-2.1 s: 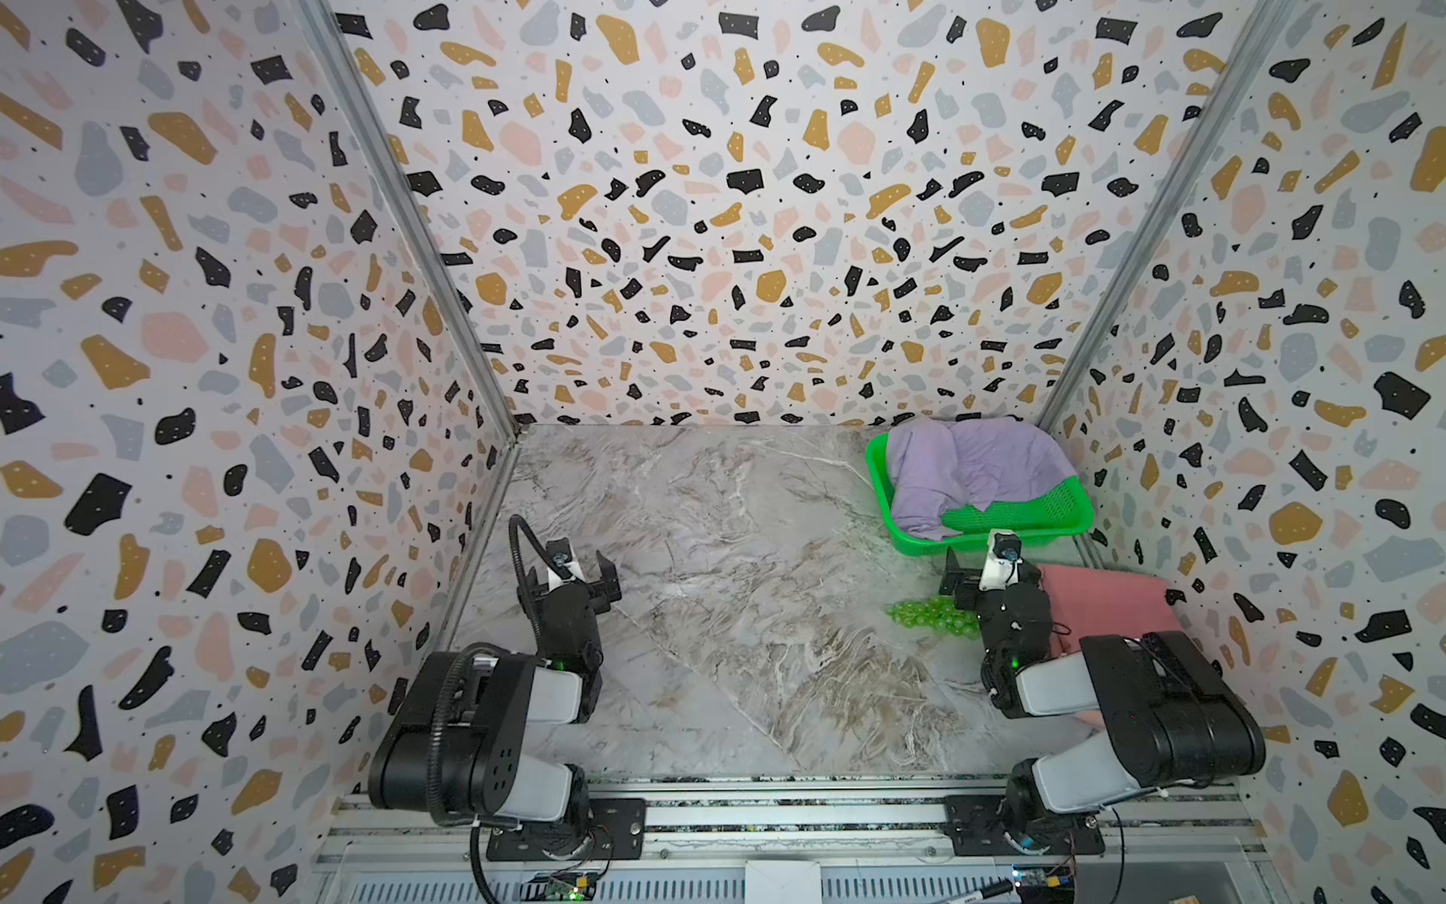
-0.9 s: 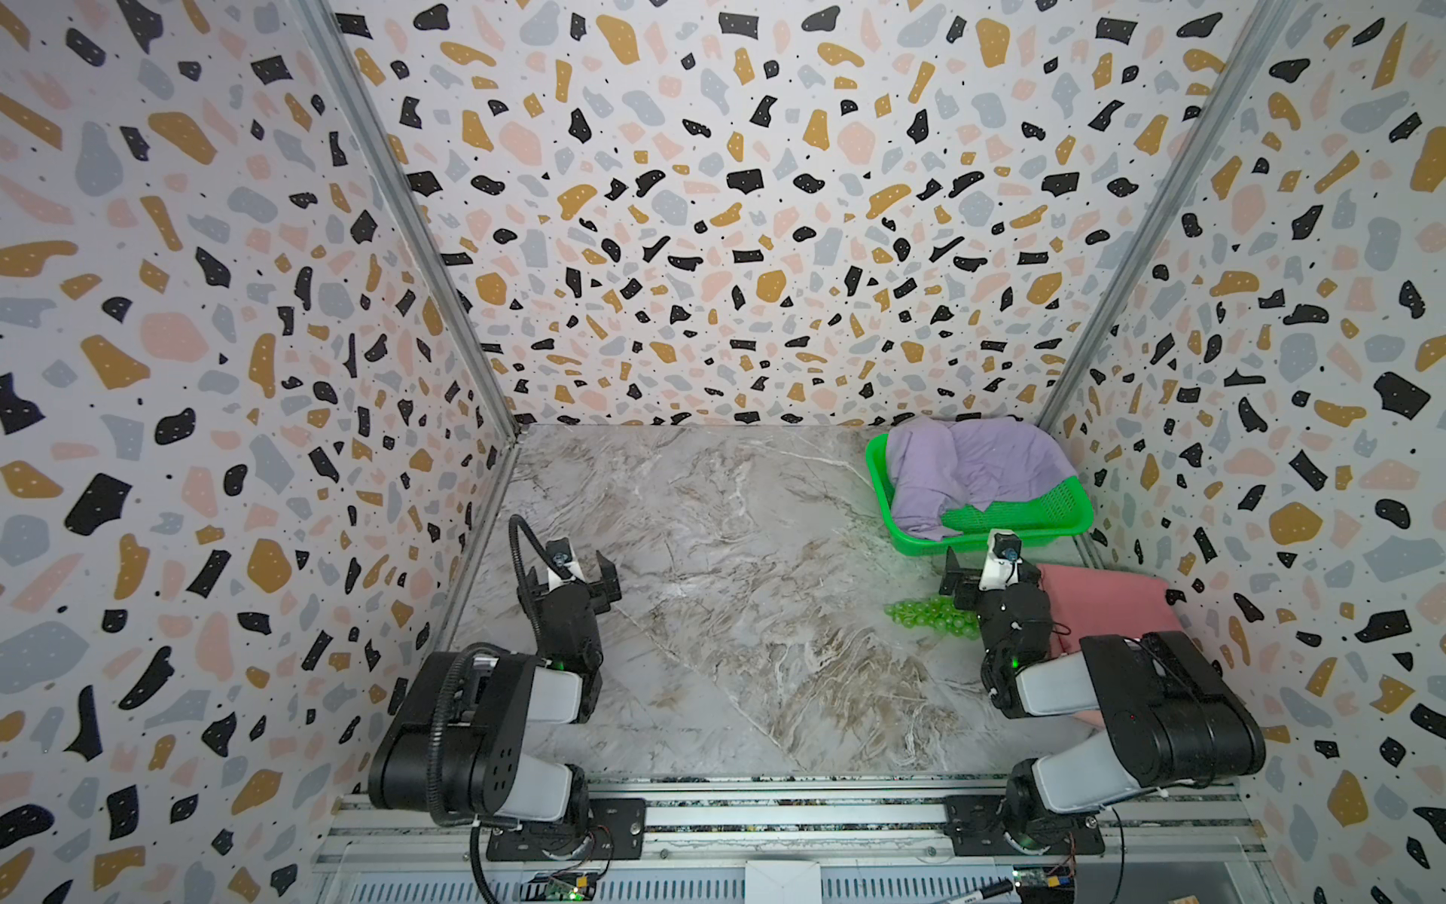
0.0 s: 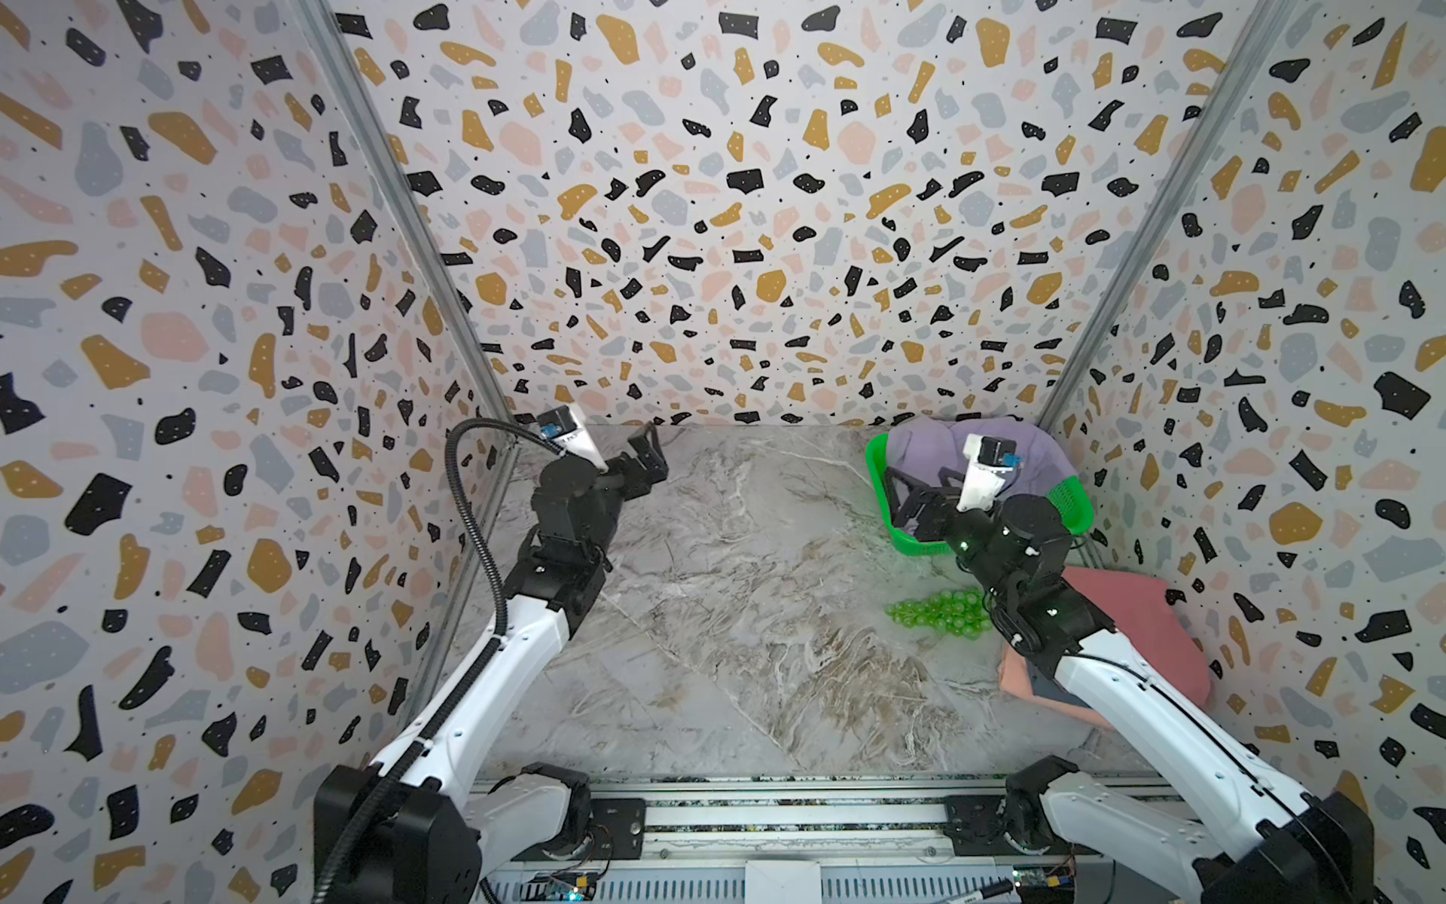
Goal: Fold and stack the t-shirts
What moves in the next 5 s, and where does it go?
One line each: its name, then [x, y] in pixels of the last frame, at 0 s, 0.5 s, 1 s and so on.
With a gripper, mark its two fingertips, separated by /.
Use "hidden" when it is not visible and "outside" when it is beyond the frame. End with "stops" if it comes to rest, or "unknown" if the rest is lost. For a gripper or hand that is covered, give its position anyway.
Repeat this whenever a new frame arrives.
purple t-shirt: [972, 470] [972, 470] [972, 470] [844, 440] [743, 435] [755, 527] [755, 527] [743, 520] [721, 482] [707, 470] [706, 543]
robot's left gripper: [597, 447]/[650, 427] [665, 448]/[709, 431] [658, 439]/[708, 426] [643, 434]/[695, 419] [569, 421]/[629, 401] [594, 535]/[648, 513] [625, 539]/[668, 524] [641, 521]/[641, 521] [532, 397]/[533, 397] [517, 369]/[517, 369] [574, 444]/[610, 429]
robot's right gripper: [891, 469]/[939, 472] [892, 457]/[937, 468] [913, 460]/[929, 464] [897, 323]/[898, 323] [790, 361]/[819, 354] [800, 501]/[831, 496] [791, 532]/[825, 524] [808, 511]/[809, 511] [861, 365]/[862, 364] [844, 363]/[845, 363] [774, 444]/[799, 439]

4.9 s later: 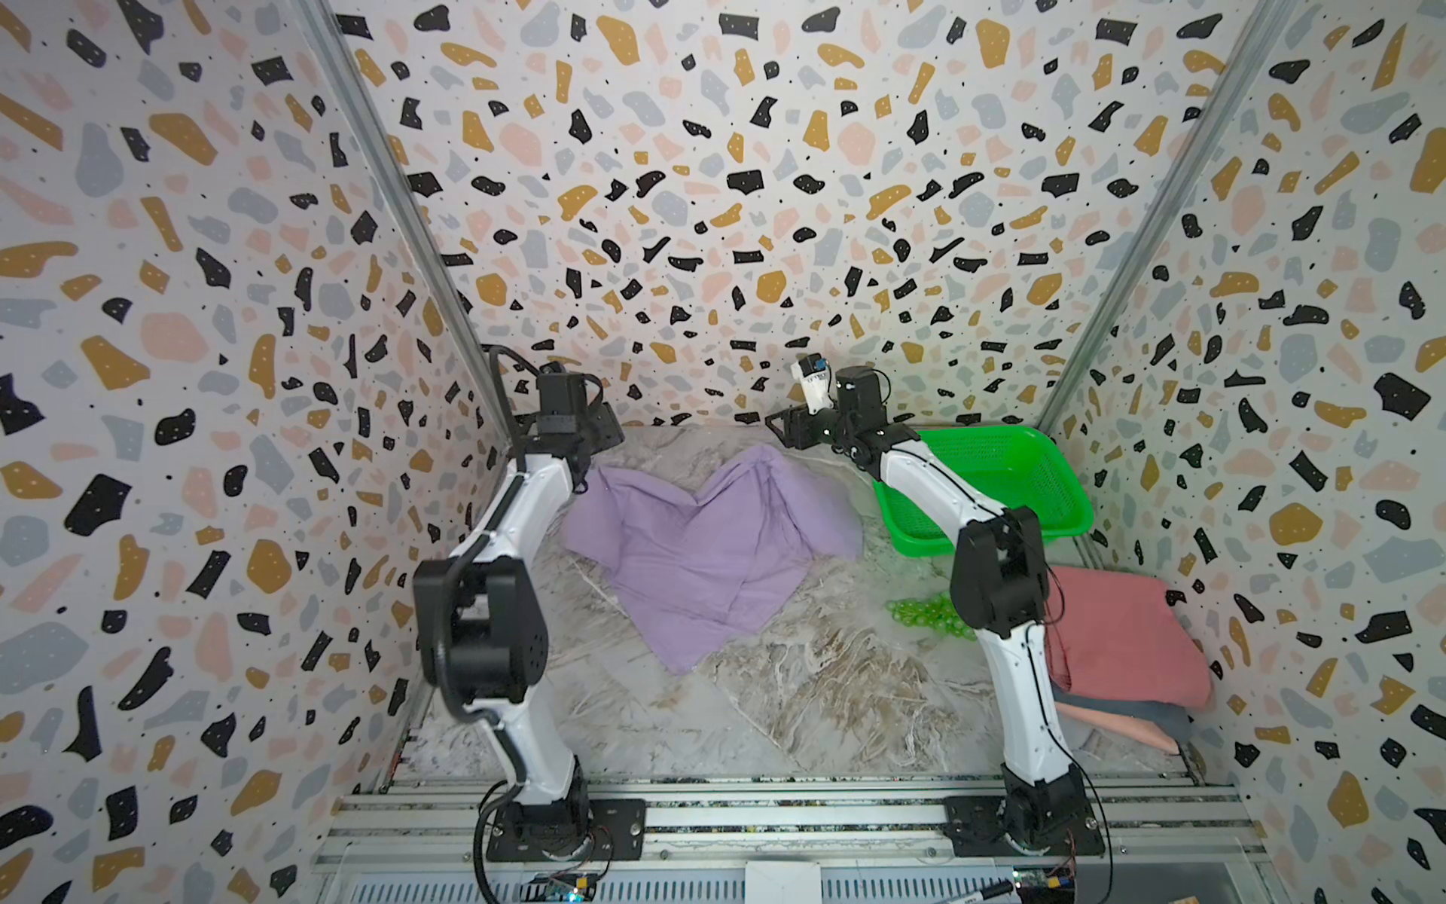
robot's left gripper: [575, 430]/[609, 417] [640, 483]/[674, 476] [710, 570]/[739, 573] [719, 582]/[729, 584] [709, 546]/[709, 546] [639, 446]/[639, 446] [590, 368]/[629, 355] [545, 491]/[591, 471] [555, 584]/[585, 562] [579, 560]/[580, 559] [570, 546]/[570, 546]
robot's right gripper: [765, 417]/[788, 410] [787, 472]/[815, 470] [784, 563]/[814, 563] [778, 552]/[804, 551] [796, 551]/[796, 551] [822, 563]/[823, 563] [837, 581]/[838, 581] [819, 575]/[847, 569] [814, 633]/[846, 627] [786, 636]/[801, 632] [806, 568]/[807, 568]

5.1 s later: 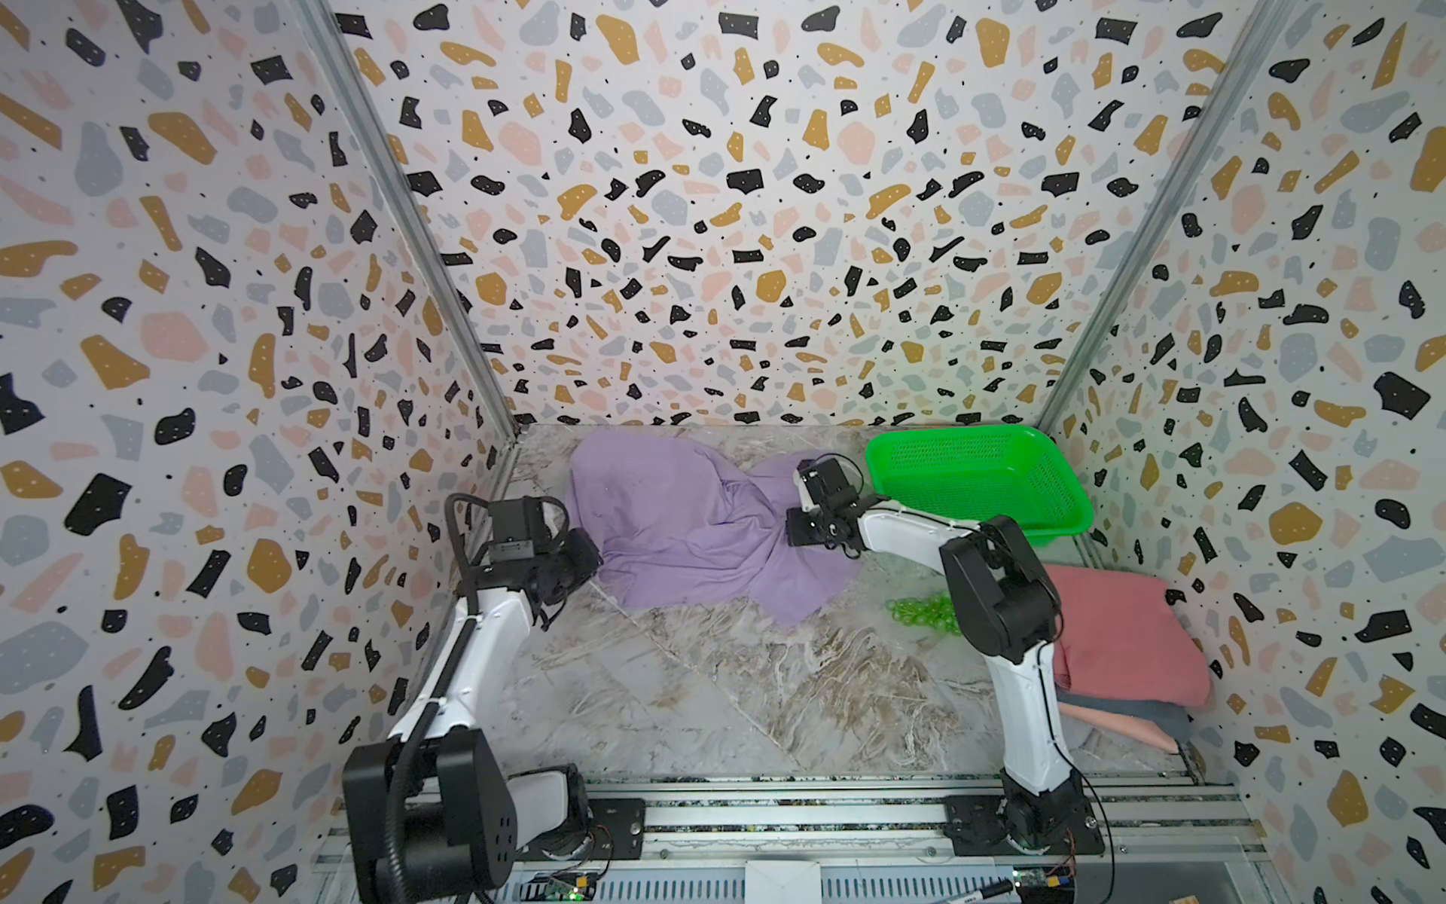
purple t-shirt: [700, 522] [644, 558] [638, 560] [668, 564] [770, 564] [758, 556] [746, 551] [714, 546] [704, 539] stops
robot's left gripper: [597, 557]/[597, 557] [642, 575]/[677, 561] [599, 563]/[643, 544] [645, 610]/[686, 584] [751, 478]/[788, 451] [685, 465]/[726, 460] [645, 484]/[647, 483] [574, 589]/[592, 567] [568, 546]/[593, 524] [579, 542]/[579, 542] [532, 610]/[553, 579]
robot's right gripper: [789, 528]/[790, 528] [701, 513]/[723, 507] [797, 507]/[826, 504] [868, 509]/[898, 508] [882, 543]/[910, 539] [817, 594]/[848, 591] [796, 597]/[830, 595] [773, 549]/[803, 546] [738, 525]/[766, 521] [735, 507]/[762, 503] [774, 507]/[802, 503]

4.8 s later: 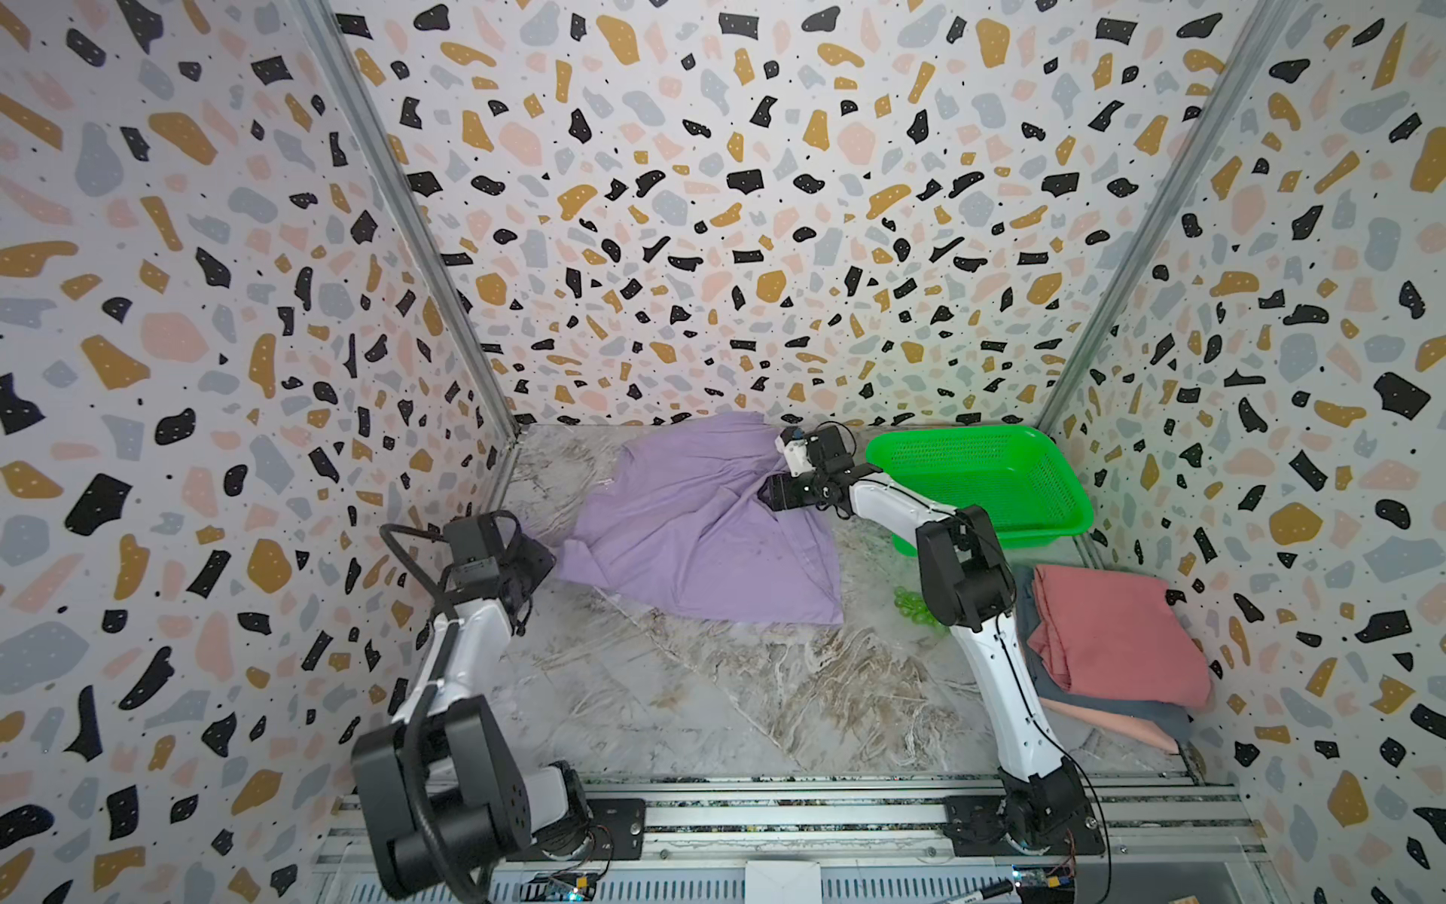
purple t-shirt: [705, 527] [703, 536] [699, 534] [698, 533] [698, 533] [698, 533] [698, 533] [657, 509] [615, 484] [639, 511] [654, 425]
robot's left gripper: [533, 566]/[546, 550] [529, 593]/[553, 564] [515, 623]/[541, 596] [491, 641]/[512, 610] [508, 616]/[508, 615] [514, 619]/[514, 619] [520, 606]/[520, 606] [469, 416]/[469, 416] [284, 203]/[285, 203] [407, 298]/[408, 298] [307, 202]/[307, 202]
robot's right gripper: [758, 494]/[784, 491] [786, 536]/[817, 534] [786, 574]/[817, 571] [782, 569]/[814, 566] [827, 592]/[867, 594] [819, 624]/[860, 626] [810, 614]/[810, 614] [821, 424]/[822, 424] [869, 326]/[870, 326] [817, 351]/[817, 351] [848, 306]/[849, 306]

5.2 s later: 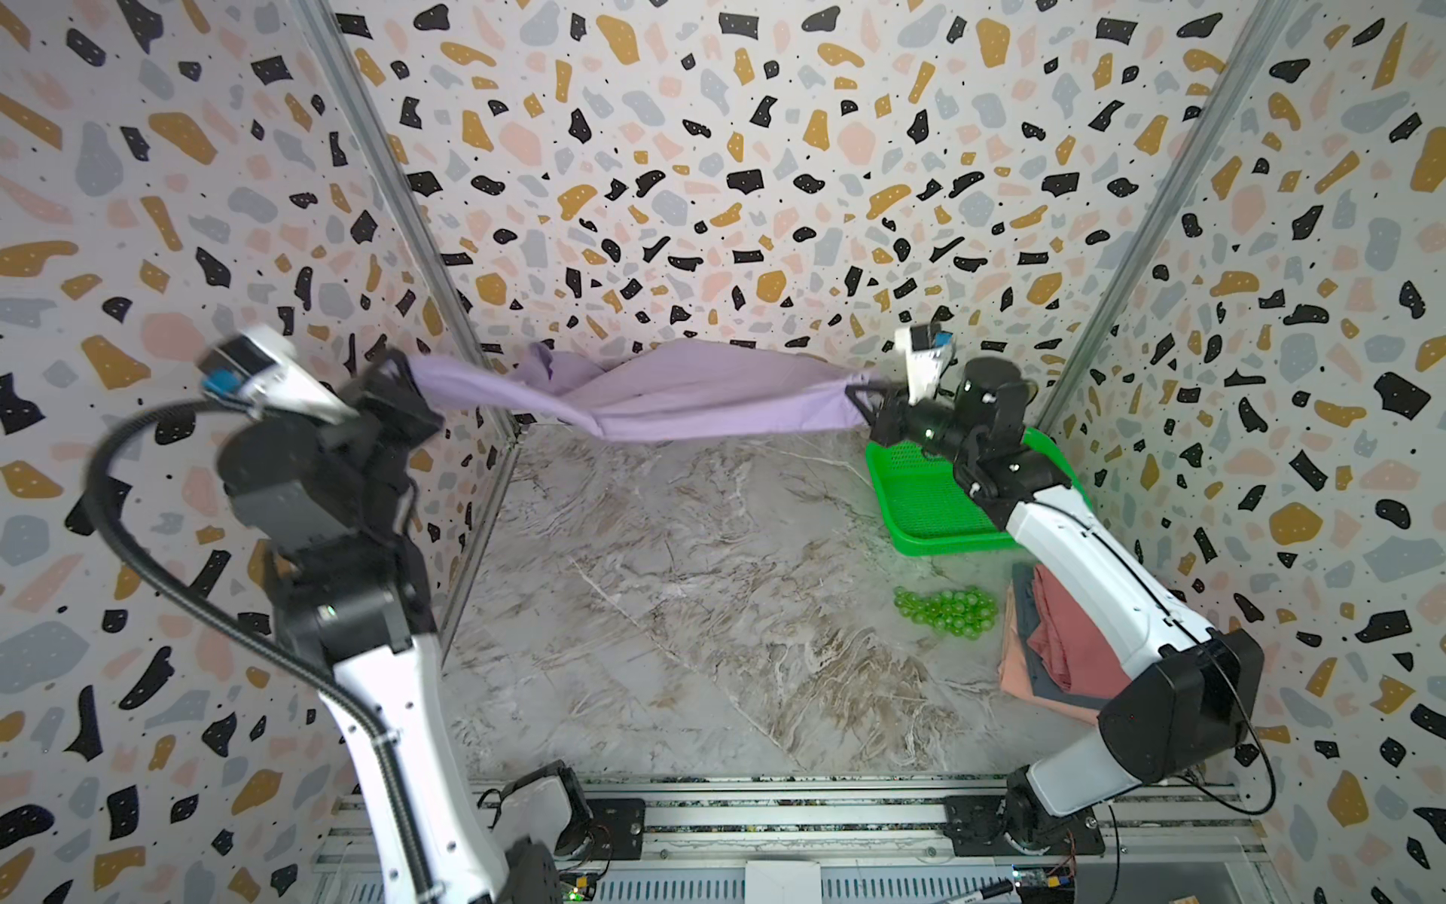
purple t-shirt: [660, 391] [690, 467] [695, 514] [698, 550] [698, 547] [698, 548] [698, 549] [697, 551] [694, 553] [682, 545] [676, 542]
robot's left gripper: [400, 358]/[401, 358] [480, 540]/[510, 508] [566, 547]/[591, 523] [581, 610]/[605, 590] [584, 615]/[603, 601] [582, 616]/[591, 609] [586, 608]/[586, 608] [603, 614]/[632, 596] [605, 554]/[631, 537] [579, 549]/[600, 532] [573, 571]/[593, 551]
robot's right gripper: [848, 391]/[849, 390] [858, 520]/[885, 524] [782, 537]/[807, 539] [768, 522]/[790, 524] [775, 516]/[797, 519] [782, 520]/[804, 523] [789, 522]/[810, 525] [792, 523]/[814, 526] [803, 534]/[826, 537] [772, 505]/[795, 509] [758, 487]/[781, 490]

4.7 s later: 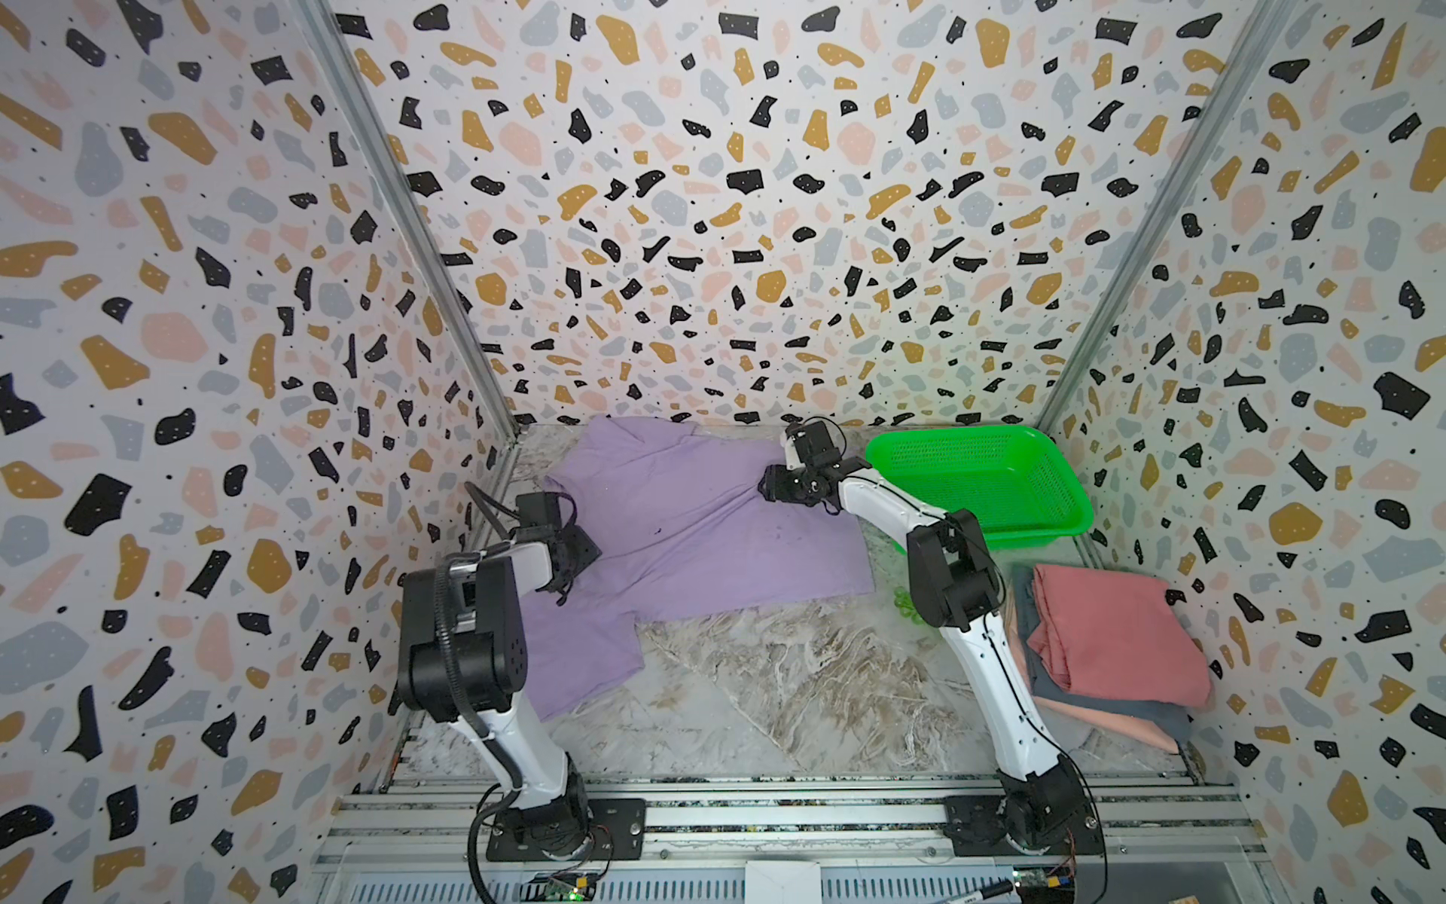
purple t-shirt: [673, 538] [678, 545] [680, 545] [683, 545] [685, 544] [686, 542] [688, 541] [692, 534] [699, 518] [707, 556] [707, 558]
robot's left gripper: [571, 566]/[592, 548] [566, 567]/[590, 546] [523, 655]/[559, 620] [530, 735]/[559, 685] [543, 732]/[555, 709] [572, 685]/[572, 685] [549, 651]/[549, 651] [533, 553]/[534, 553] [548, 550]/[548, 550] [517, 575]/[540, 548] [587, 533]/[608, 510]
robot's right gripper: [758, 487]/[781, 490] [778, 513]/[804, 515] [829, 570]/[867, 574] [845, 587]/[884, 594] [854, 610]/[896, 618] [843, 631]/[881, 636] [855, 625]/[855, 625] [844, 580]/[844, 580] [850, 588]/[851, 588] [854, 606]/[880, 608] [798, 522]/[821, 525]

